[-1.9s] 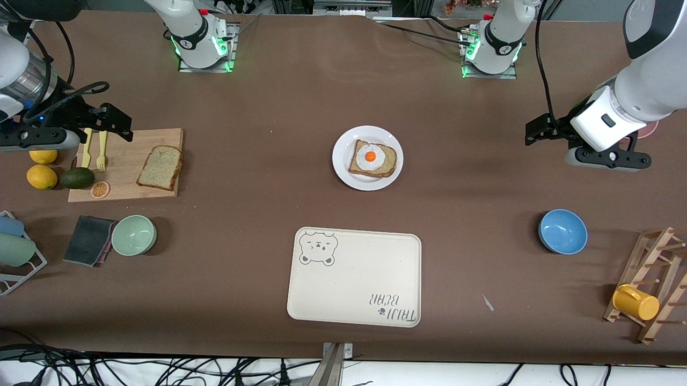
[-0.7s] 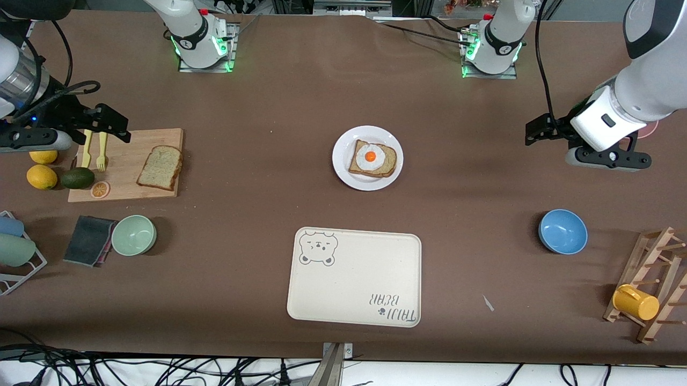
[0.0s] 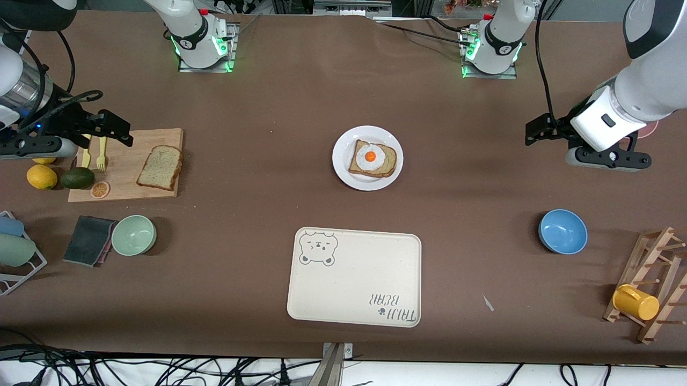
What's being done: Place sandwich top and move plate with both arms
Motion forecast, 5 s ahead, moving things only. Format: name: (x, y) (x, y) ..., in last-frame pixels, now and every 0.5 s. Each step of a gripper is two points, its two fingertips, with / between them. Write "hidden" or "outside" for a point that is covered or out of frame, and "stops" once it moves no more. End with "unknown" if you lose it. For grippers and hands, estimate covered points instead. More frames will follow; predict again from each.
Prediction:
robot's right gripper: (89, 144)/(129, 142) (94, 146)/(134, 144) (98, 149)/(138, 146) (108, 154)/(147, 152) (123, 167)/(159, 165) (137, 170)/(170, 170) (140, 171)/(173, 171) (152, 172)/(185, 172) (169, 172)/(191, 172) (169, 170)/(182, 170) (162, 171)/(175, 171)

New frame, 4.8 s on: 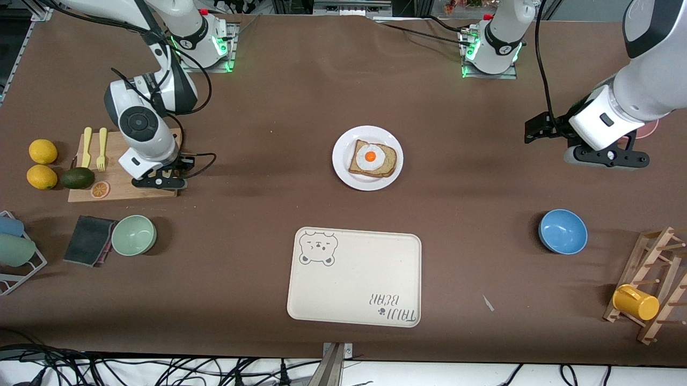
plain bread slice: (160, 168) (160, 168) (160, 168) (160, 168) (160, 168) (160, 168) (160, 168) hidden hidden hidden (293, 154)
robot's right gripper: (166, 170)/(180, 171) (156, 171)/(169, 171) (158, 172)/(172, 172) (162, 173)/(176, 174) (164, 174)/(178, 174) (168, 174)/(175, 174) (170, 174)/(172, 174) (168, 177)/(170, 177) (174, 184)/(176, 184) (231, 180)/(233, 180) (293, 165)/(295, 166)

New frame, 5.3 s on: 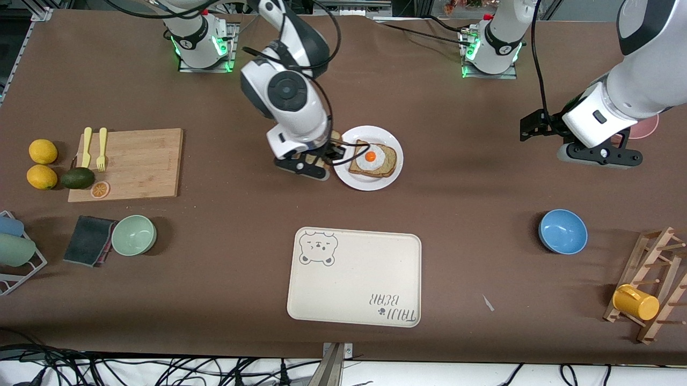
plain bread slice: (328, 148) (364, 146) (370, 146) (369, 152) (363, 160) stops
robot's left gripper: (523, 136)/(562, 142) (523, 137)/(563, 142) (524, 137)/(563, 142) (524, 137)/(564, 142) (524, 137)/(564, 142) (512, 134)/(553, 140) (513, 134)/(554, 140) (519, 136)/(560, 141) (519, 136)/(560, 141) (522, 137)/(563, 141) (475, 147)/(509, 154)
robot's right gripper: (326, 158)/(328, 158) (360, 150)/(362, 151) (365, 150)/(367, 151) (365, 158)/(369, 160) (335, 166)/(358, 175) (258, 171)/(291, 178) (159, 149)/(199, 150) (64, 111)/(108, 110) (66, 111)/(110, 110) (66, 111)/(110, 111) (57, 111)/(102, 111)

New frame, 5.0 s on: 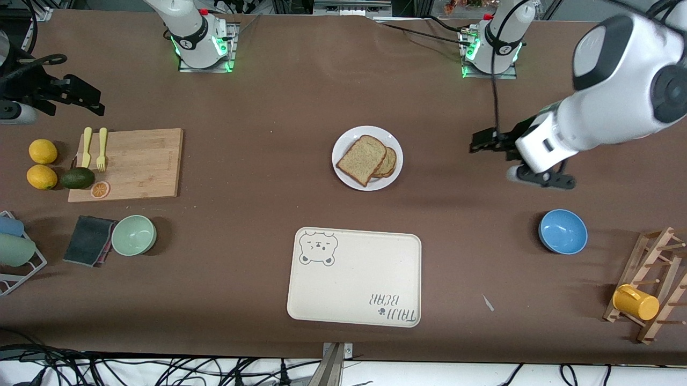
plain bread slice: (362, 160) (362, 160) (362, 160) (362, 160) (362, 160) (362, 160) (362, 160) (360, 161) (362, 165) (367, 172) (363, 202)
white plate: (367, 158) (367, 158) (367, 158) (367, 158) (367, 158) (367, 158) (367, 158) (366, 158) (368, 161) (371, 167) (366, 197)
bread slice with fried egg: (372, 159) (372, 159) (372, 159) (372, 159) (372, 159) (372, 159) (372, 159) (372, 159) (374, 162) (377, 167) (374, 195)
robot's left gripper: (473, 148)/(506, 155) (413, 166)/(440, 177) (403, 176)/(422, 192) (395, 179)/(405, 193) (391, 180)/(398, 190) (388, 181)/(395, 191) (384, 181)/(390, 190) (383, 178)/(385, 182) (384, 179)/(385, 180) (394, 185)/(394, 186) (393, 215)/(393, 215)

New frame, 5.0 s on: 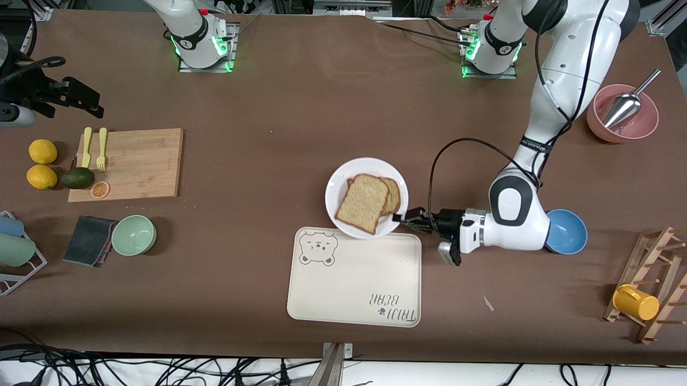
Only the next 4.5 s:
plain bread slice: (363, 204) (364, 256) (360, 271) stops
white plate: (366, 198) (365, 250) (360, 265) stops
bread slice with fried egg: (374, 196) (371, 246) (365, 260) stops
robot's left gripper: (393, 216)/(394, 217) (397, 262)/(397, 263) (392, 274)/(392, 274) (387, 272)/(389, 272) (391, 275)/(401, 280) (408, 264)/(426, 274) (446, 234)/(474, 246) (500, 190)/(541, 198) (548, 144)/(593, 146) (542, 131)/(584, 134)

